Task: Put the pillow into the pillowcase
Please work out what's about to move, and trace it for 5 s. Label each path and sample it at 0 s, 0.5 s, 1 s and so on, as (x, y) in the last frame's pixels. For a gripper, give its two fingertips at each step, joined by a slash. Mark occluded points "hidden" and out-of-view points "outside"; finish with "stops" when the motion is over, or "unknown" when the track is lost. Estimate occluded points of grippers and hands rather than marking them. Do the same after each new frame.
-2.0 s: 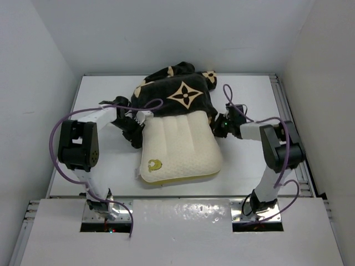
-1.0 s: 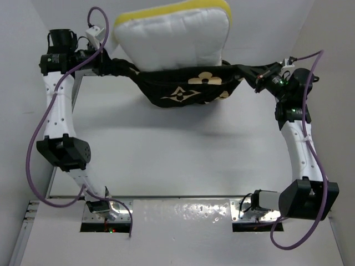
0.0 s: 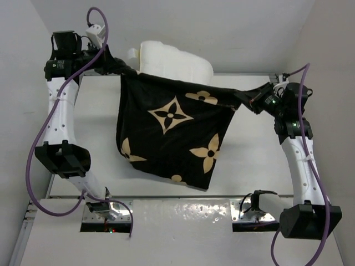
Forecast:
white pillow with yellow band: (171, 99) (179, 116) (179, 116) (177, 113) (175, 110) (176, 100) (178, 79) (176, 61) (169, 78) (179, 109) (187, 134)
black pillowcase with tan flowers: (172, 131) (174, 141) (172, 140) (171, 141) (170, 142) (171, 135) (173, 116) (164, 95) (138, 95) (138, 114) (149, 125)
robot's left gripper: (121, 66)/(121, 66) (135, 88)/(139, 88) (122, 82)/(133, 83) (143, 87)/(152, 96) (147, 85)/(151, 99) (164, 97)/(164, 97) (164, 43)/(164, 43) (167, 18)/(167, 18) (168, 28)/(168, 28) (176, 87)/(176, 87) (191, 110)/(191, 110)
robot's right gripper: (237, 94)/(237, 94) (214, 86)/(220, 93) (219, 93)/(230, 104) (198, 90)/(203, 96) (200, 87)/(201, 87) (192, 77)/(193, 77) (191, 59)/(191, 59) (176, 91)/(177, 90) (168, 106)/(173, 100) (193, 145)/(203, 130) (217, 123)/(231, 128)

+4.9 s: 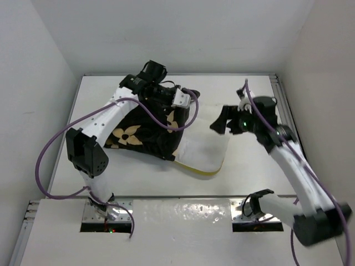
white pillow with yellow band: (187, 134) (186, 134) (173, 123) (180, 110) (187, 109) (193, 108) (196, 110) stops
black pillowcase with tan flowers: (149, 125) (150, 125) (147, 109) (170, 91) (180, 89) (190, 88) stops
robot's left gripper: (187, 108)/(187, 108) (194, 110)/(194, 110) (207, 97)/(207, 97) (223, 94)/(223, 94) (216, 90)/(216, 90) (207, 104)/(206, 108) (171, 102)/(171, 103) (166, 108)/(171, 125) (173, 117)/(173, 118) (165, 103)/(165, 103) (162, 106)/(162, 106)
robot's right gripper: (211, 126)/(226, 125) (210, 139)/(223, 146) (190, 125)/(191, 125) (189, 95)/(189, 95) (193, 87)/(193, 88) (193, 99)/(193, 99) (218, 132)/(218, 132) (202, 127)/(214, 128) (186, 140)/(200, 135) (168, 145)/(178, 131) (171, 130)/(171, 130)

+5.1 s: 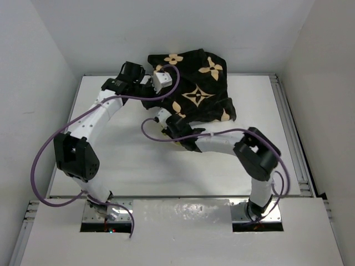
white pillow with yellow band: (196, 109) (193, 99) (191, 105) (194, 114) (195, 114) (191, 114) (186, 113) (182, 109) (189, 108) (192, 112) (192, 112)
black pillowcase with tan flowers: (192, 86) (191, 85) (190, 86) (189, 95) (191, 96) (188, 97) (186, 96) (186, 92) (188, 93) (190, 104) (190, 104)
robot's left gripper: (162, 105)/(162, 105) (171, 102)/(171, 102) (165, 107)/(165, 107) (155, 135)/(155, 135) (153, 135)/(146, 154) (191, 118)/(192, 136) (198, 131)/(198, 131) (205, 124)/(205, 124) (193, 127)/(191, 135) (168, 146)/(167, 153) (180, 143)/(176, 159)
robot's right gripper: (173, 128)/(173, 128) (177, 90)/(177, 90) (170, 105)/(187, 99) (206, 135)/(208, 134) (228, 129)/(241, 137) (218, 138)/(220, 139) (210, 140)/(210, 140) (203, 109)/(203, 109) (209, 102)/(220, 108) (234, 150)/(235, 151) (235, 124)/(247, 133)

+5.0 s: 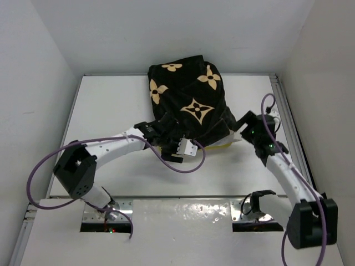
white pillow with yellow band: (192, 112) (192, 113) (194, 122) (196, 132) (194, 129) (193, 105) (185, 79) (179, 100) (181, 102) (184, 99) (184, 99)
black pillowcase with tan flowers: (190, 104) (190, 103) (193, 108) (195, 117) (195, 114) (196, 94) (185, 79) (178, 100) (181, 101) (184, 100) (184, 100)
robot's left gripper: (180, 143)/(176, 159) (181, 144)/(181, 144) (144, 137)/(144, 137) (140, 149)/(134, 168) (160, 153)/(155, 172) (153, 102)/(154, 103) (139, 50)/(140, 51) (149, 64)/(150, 65) (153, 65)/(153, 66) stops
robot's right gripper: (235, 124)/(247, 133) (223, 117)/(228, 122) (236, 135)/(236, 135) (228, 154)/(243, 164) (215, 162)/(219, 165) (221, 102)/(222, 102) (225, 64)/(228, 65) (225, 96)/(241, 98) (219, 132)/(225, 130) (226, 114)/(229, 118) (225, 107)/(225, 110)

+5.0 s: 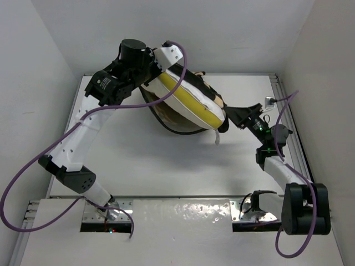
white pillow with yellow band: (184, 99) (186, 86) (197, 82) (192, 126) (193, 131) (191, 129) (182, 116) (162, 84) (162, 72) (189, 78) (196, 84)
black pillowcase with tan flowers: (184, 100) (195, 82) (217, 81) (217, 121) (217, 126) (215, 125) (206, 115) (180, 90) (177, 81) (202, 92) (210, 95)
robot's left gripper: (153, 65)/(154, 66) (147, 58)/(147, 59) (154, 60)/(154, 60) (153, 96)/(153, 96) (153, 101)/(153, 101) (151, 99)/(151, 99) (137, 85)/(137, 85) (118, 50)/(118, 50) (113, 41)/(114, 41) (150, 63)/(150, 63) (151, 81)/(157, 88)
robot's right gripper: (225, 107)/(225, 110) (239, 62)/(239, 62) (260, 23)/(260, 23) (264, 10)/(264, 10) (190, 138)/(203, 134) (191, 164)/(196, 161) (204, 118)/(204, 118) (214, 76)/(214, 76) (219, 58)/(219, 58) (231, 52)/(231, 52) (235, 55)/(235, 55)

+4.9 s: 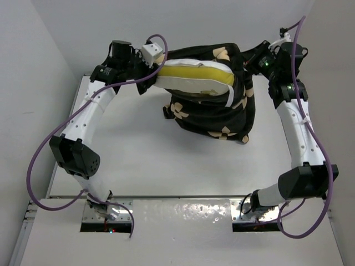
white pillow with yellow band: (197, 84) (192, 84) (189, 83) (180, 79) (135, 90) (103, 93) (108, 107) (111, 121) stops
black pillowcase with tan flowers: (210, 95) (211, 93) (211, 92) (200, 86) (159, 88) (133, 91) (139, 102) (144, 110) stops
robot's left gripper: (152, 75)/(158, 81) (142, 80)/(150, 89) (129, 75)/(137, 85) (125, 63)/(125, 63) (83, 17)/(83, 17) (91, 30)/(91, 30) (88, 37)/(88, 37) (88, 44)/(88, 44) (88, 45)/(88, 45) (87, 47)/(87, 47) (84, 49)/(84, 49)
robot's right gripper: (235, 55)/(235, 55) (233, 55)/(233, 55) (234, 52)/(234, 52) (236, 50)/(236, 50) (259, 24)/(259, 24) (175, 128)/(185, 126) (127, 129)/(136, 123) (126, 144)/(135, 139) (125, 158)/(133, 152) (129, 152)/(138, 149) (139, 149)/(139, 149)

